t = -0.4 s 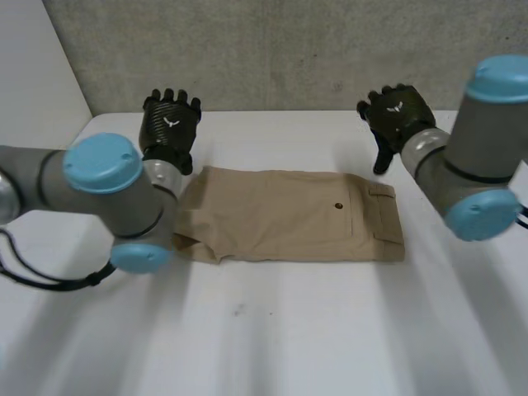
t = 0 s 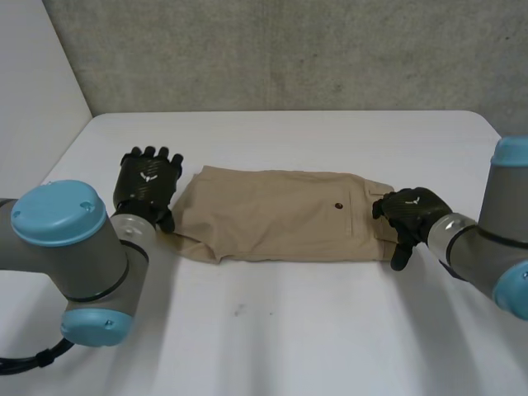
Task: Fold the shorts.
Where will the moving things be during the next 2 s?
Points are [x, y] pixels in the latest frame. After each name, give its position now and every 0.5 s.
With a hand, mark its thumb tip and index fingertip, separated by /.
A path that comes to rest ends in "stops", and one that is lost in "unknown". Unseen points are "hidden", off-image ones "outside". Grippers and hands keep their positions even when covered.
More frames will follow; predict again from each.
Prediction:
khaki shorts: [284, 216] [280, 215] [315, 230] [289, 237] [289, 237]
left robot hand: [168, 229]/[178, 158] [163, 240]/[167, 170] [160, 215]/[161, 137] [190, 164]/[191, 79] [260, 262]/[264, 196]
right robot hand: [397, 266]/[375, 212] [398, 243]/[384, 206] [373, 181]/[346, 153] [290, 215]/[257, 146] [332, 261]/[310, 208]

